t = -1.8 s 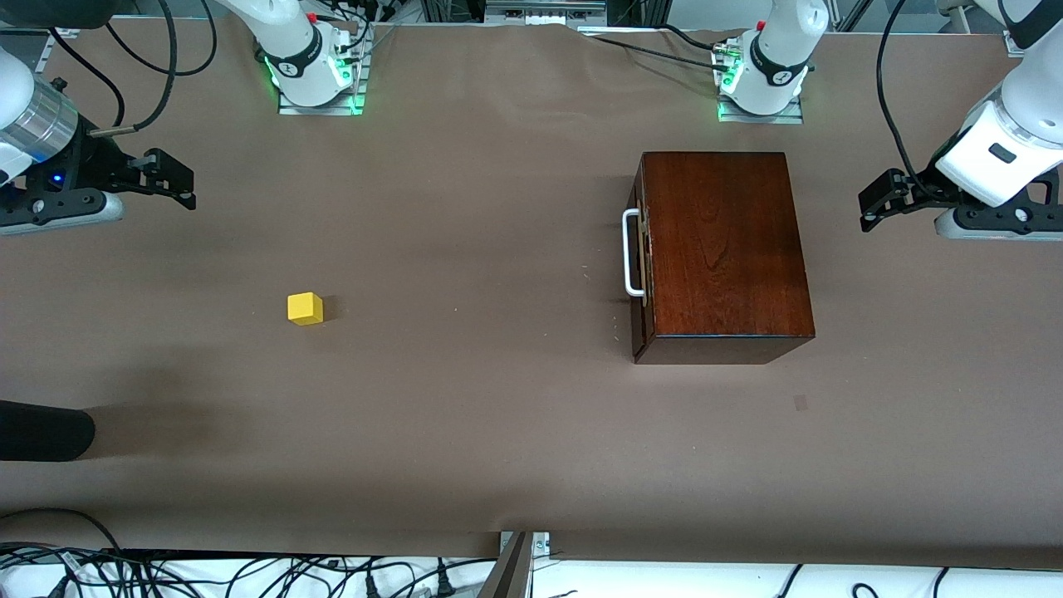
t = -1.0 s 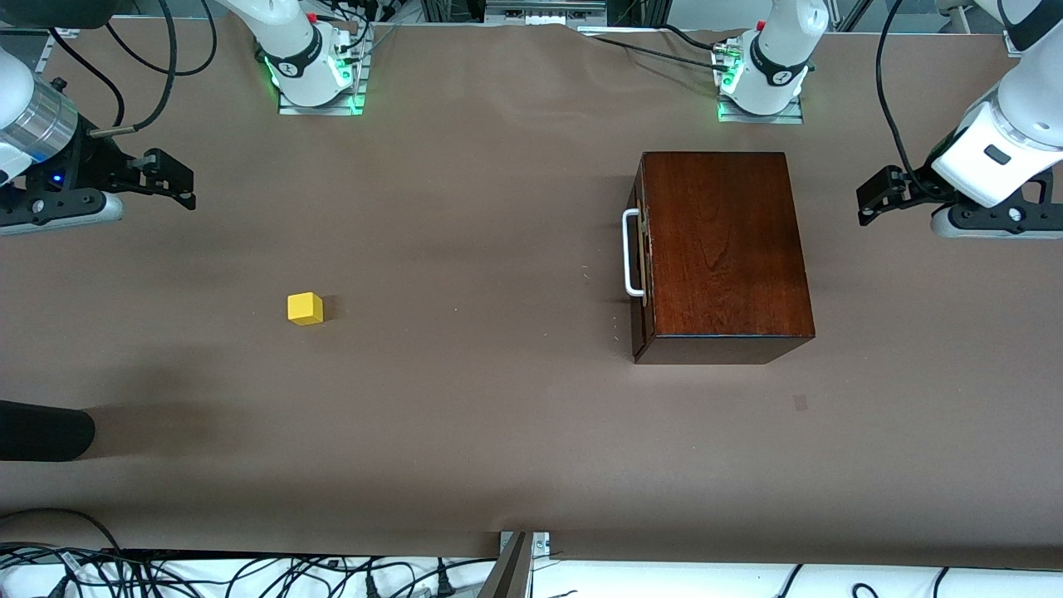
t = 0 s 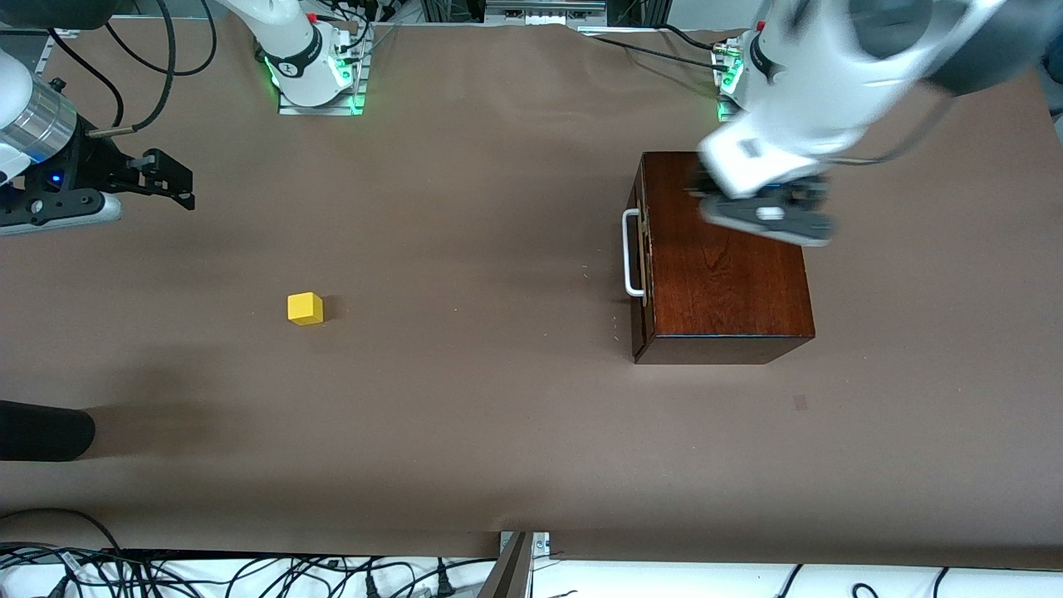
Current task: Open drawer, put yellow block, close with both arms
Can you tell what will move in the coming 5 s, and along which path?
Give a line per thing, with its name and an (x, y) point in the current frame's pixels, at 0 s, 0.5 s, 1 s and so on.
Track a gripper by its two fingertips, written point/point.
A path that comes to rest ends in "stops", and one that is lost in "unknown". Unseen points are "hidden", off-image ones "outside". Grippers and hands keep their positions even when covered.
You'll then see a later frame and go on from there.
wooden drawer with white handle: (708, 252) (708, 252) (708, 252) (708, 252) (708, 252) (699, 252) (687, 252) (674, 252) (667, 252) stops
robot's left gripper: (694, 201)/(758, 216) (587, 220)/(642, 227) (563, 229)/(612, 235) (577, 241)/(624, 243) (589, 253)/(635, 253) (583, 264)/(628, 261) (555, 268)/(600, 267) (543, 267)/(589, 265) (540, 265)/(586, 265) stops
robot's right gripper: (122, 214)/(189, 205) (122, 214)/(189, 205) (122, 214)/(189, 205) (122, 214)/(189, 205) (123, 214)/(191, 205) (129, 223)/(196, 214) (139, 234)/(205, 223) (174, 264)/(234, 254) (199, 293)/(255, 280) (234, 320)/(282, 310) (262, 315)/(305, 308)

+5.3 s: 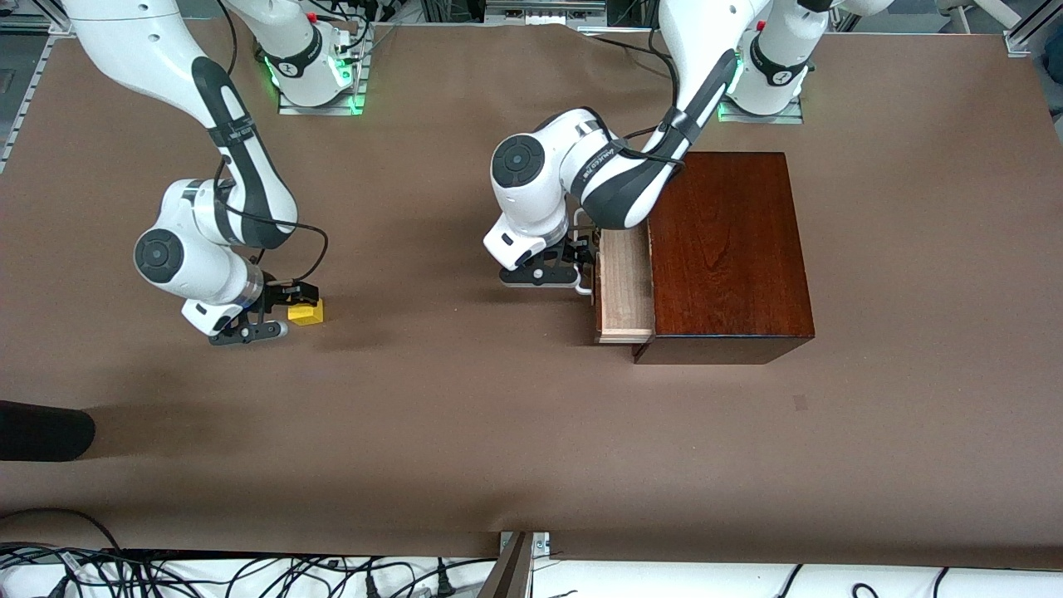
yellow block: (306, 309) (306, 309) (306, 309) (304, 309) (301, 312) (318, 298) (434, 258) (555, 210) (612, 194) (622, 204) (621, 212)
robot's left gripper: (531, 265)/(577, 266) (535, 258)/(579, 259) (537, 251)/(585, 251) (636, 281)/(697, 280) (787, 268)/(855, 272) (866, 246)/(939, 250) (861, 226)/(929, 227) stops
robot's right gripper: (269, 308)/(311, 302) (277, 306)/(318, 300) (281, 307)/(317, 301) (290, 306)/(314, 303) (287, 310)/(312, 306) (294, 298)/(321, 288) (412, 264)/(437, 242) (549, 210)/(564, 185) (608, 195)/(617, 172) (614, 216)/(618, 193) (614, 223)/(616, 200)

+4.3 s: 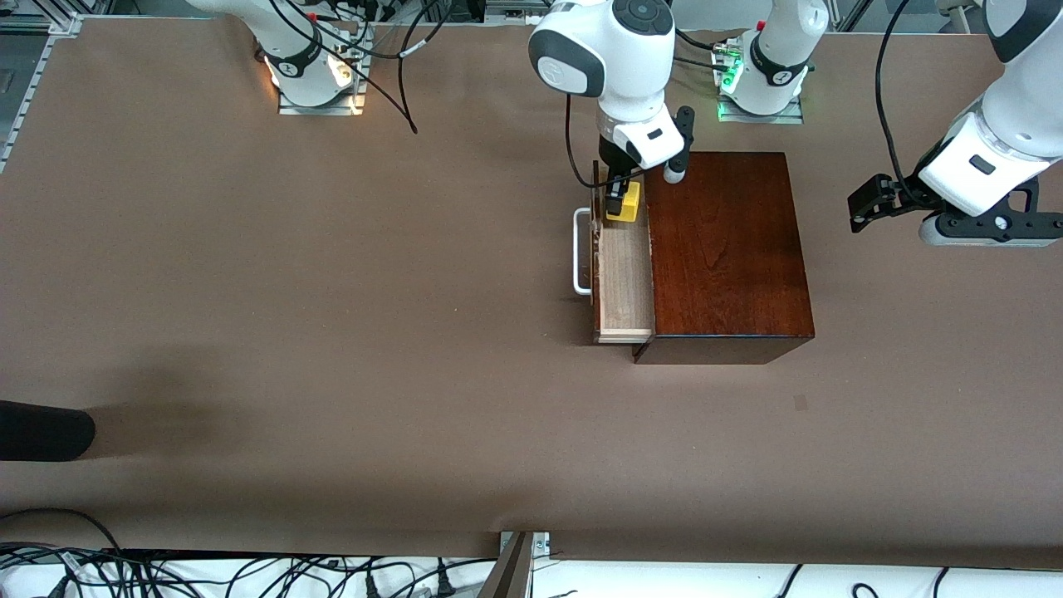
yellow block: (623, 201) (621, 209) (620, 218) (616, 228) stops
robot's left gripper: (856, 224)/(923, 225) (855, 224)/(922, 225) (854, 224)/(922, 225) (854, 224)/(922, 225) (854, 224)/(922, 225) (854, 224)/(922, 225) (853, 224)/(921, 225) (840, 221)/(907, 225) (779, 204)/(846, 216) (626, 167)/(679, 195) (561, 209)/(590, 253)
robot's right gripper: (614, 213)/(619, 189) (614, 221)/(616, 198) (615, 231)/(615, 207) (610, 240)/(610, 217) (610, 243)/(610, 220) (610, 253)/(609, 214) (621, 242)/(624, 201) (494, 293)/(522, 244) (304, 306)/(361, 256) (179, 259)/(245, 226) (164, 236)/(229, 217)

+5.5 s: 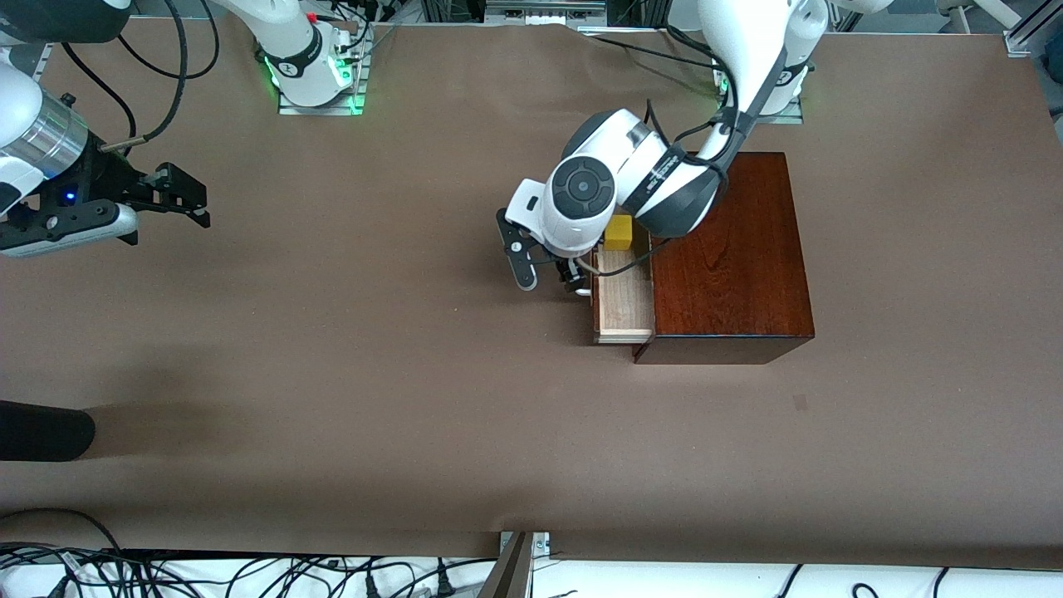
wooden drawer with white handle: (658, 252) (658, 252) (671, 252) (704, 252) stops
robot's left gripper: (550, 231)/(566, 277) (550, 236)/(556, 281) (579, 247)/(579, 292) (615, 245)/(618, 291) (620, 246)/(623, 292) (646, 235)/(669, 285) (744, 229)/(792, 275) (837, 216)/(903, 243) (858, 220)/(923, 225) (869, 212)/(934, 213) (864, 212)/(928, 214)
robot's right gripper: (138, 239)/(205, 223) (116, 238)/(184, 224) stops

